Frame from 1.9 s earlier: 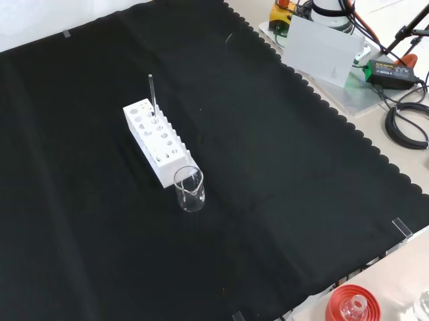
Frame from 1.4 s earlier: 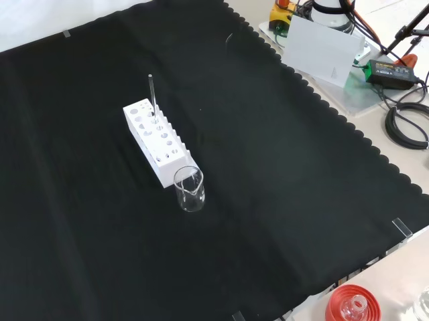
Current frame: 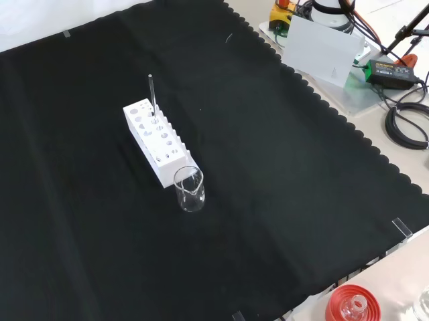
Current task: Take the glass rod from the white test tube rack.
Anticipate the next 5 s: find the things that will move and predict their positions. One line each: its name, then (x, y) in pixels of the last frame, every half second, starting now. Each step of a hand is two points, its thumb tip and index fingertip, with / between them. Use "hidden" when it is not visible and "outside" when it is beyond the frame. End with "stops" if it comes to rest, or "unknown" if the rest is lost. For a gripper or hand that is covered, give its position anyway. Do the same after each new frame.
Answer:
white five-fingered robot hand: outside outside outside outside outside outside (186, 29)/(131, 26) (178, 41)/(125, 41) (173, 54)/(121, 57) (175, 66)/(125, 72) (178, 76)/(132, 85)

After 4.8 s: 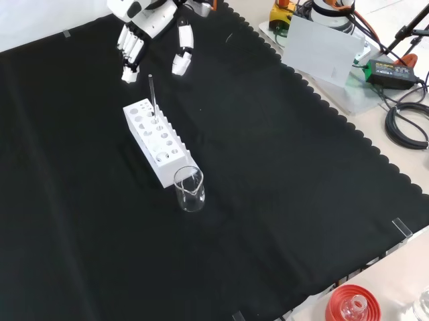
clear glass rod: (155, 112) (155, 112) (155, 112) (155, 112) (156, 110) (152, 109) (149, 103) (150, 93) (152, 81) (156, 72) (163, 67)
white five-fingered robot hand: (177, 72)/(129, 80) (178, 81)/(135, 90) (177, 90)/(141, 98) (173, 92)/(146, 101) (163, 87)/(144, 96) (154, 87)/(144, 92) (151, 80)/(142, 83) (152, 68)/(143, 72) (155, 56)/(146, 60) (160, 46)/(151, 49) (168, 40)/(158, 43)

